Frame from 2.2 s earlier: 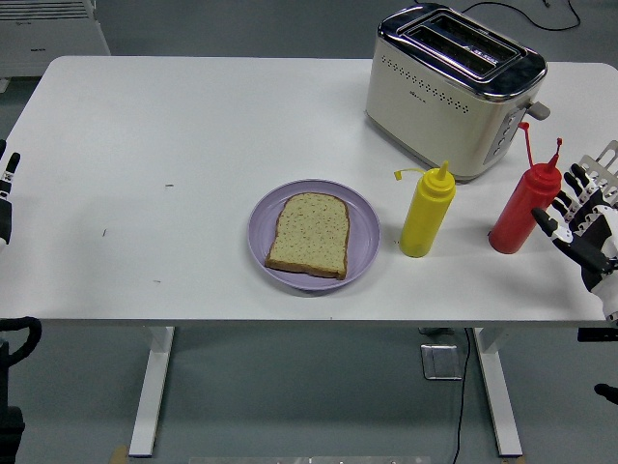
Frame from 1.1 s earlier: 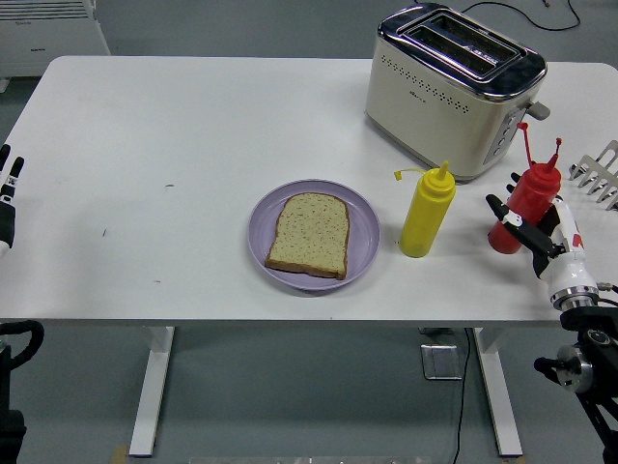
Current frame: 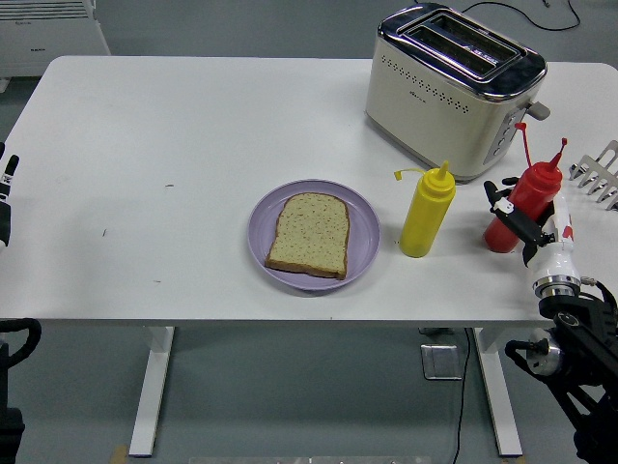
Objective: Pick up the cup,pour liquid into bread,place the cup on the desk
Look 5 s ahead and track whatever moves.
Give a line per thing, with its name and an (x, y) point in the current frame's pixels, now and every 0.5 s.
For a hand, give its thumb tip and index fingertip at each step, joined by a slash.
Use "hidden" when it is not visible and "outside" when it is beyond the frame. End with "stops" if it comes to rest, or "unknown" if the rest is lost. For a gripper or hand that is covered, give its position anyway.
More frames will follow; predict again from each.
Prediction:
red squeeze bottle: (523, 204) (534, 189) (564, 167) (584, 116) (550, 50) (447, 62) (391, 92) (412, 62) (416, 62) (408, 73) (466, 14)
right hand: (488, 184)/(504, 181) (497, 167)/(514, 171) (526, 141)/(545, 148) (546, 93)/(567, 99) (492, 58)/(506, 60) (420, 92)/(436, 33) (379, 125)/(357, 72) (398, 96)/(378, 39) (403, 95)/(379, 37) (393, 105)/(377, 53) (425, 36)/(446, 2)

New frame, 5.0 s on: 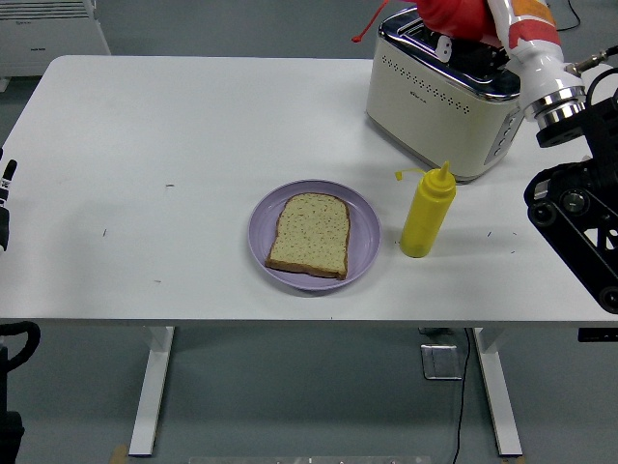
red squeeze bottle: (466, 14) (541, 39) (583, 59) (597, 112) (566, 163) (539, 185) (525, 194) (520, 200) (519, 202) stops
right hand: (425, 36)/(446, 2) (488, 28)/(499, 22) (551, 21)/(566, 20) (562, 90)/(574, 88) (529, 145)/(541, 143) (502, 166)/(515, 164) (488, 176)/(500, 174) (485, 181)/(496, 179) (486, 183)/(497, 178) (487, 185)/(498, 174) (487, 190)/(507, 169)

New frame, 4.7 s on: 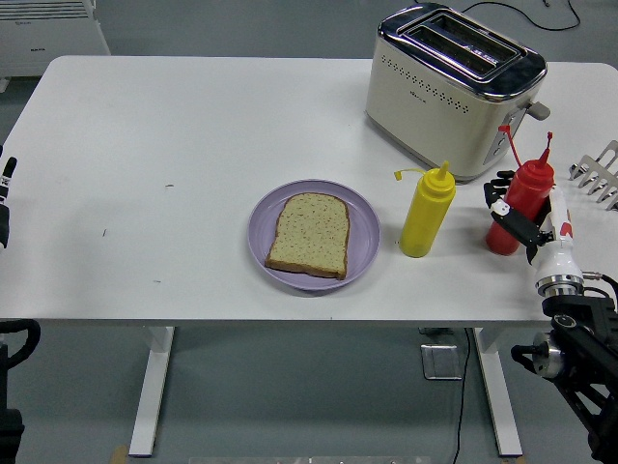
right hand: (487, 186)/(498, 174) (487, 193)/(513, 166) (486, 198)/(526, 160) (491, 201)/(536, 159) (512, 208)/(560, 162) (560, 209)/(611, 166) outside outside outside outside outside

